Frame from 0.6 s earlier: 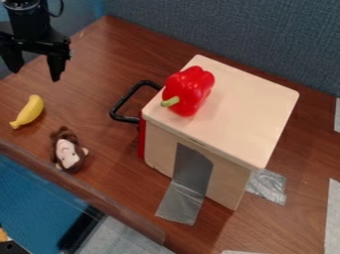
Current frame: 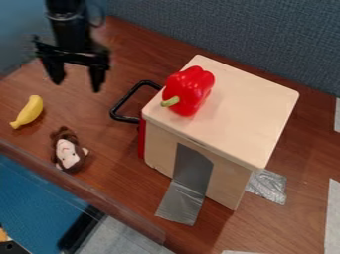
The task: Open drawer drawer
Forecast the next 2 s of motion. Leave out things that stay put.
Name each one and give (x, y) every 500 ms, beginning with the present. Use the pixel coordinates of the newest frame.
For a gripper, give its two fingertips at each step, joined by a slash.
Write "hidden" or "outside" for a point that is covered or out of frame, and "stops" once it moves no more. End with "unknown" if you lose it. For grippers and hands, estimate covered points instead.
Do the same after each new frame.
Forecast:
wooden drawer with red front and black handle: (194, 128) (193, 128) (176, 119) (139, 101) (121, 92)
beige ball: hidden hidden hidden (139, 87) (121, 77)
black robot gripper: (57, 84)/(96, 92) (84, 98)/(119, 102) (88, 107)/(113, 109) (67, 93)/(83, 95) (49, 81)/(69, 84)

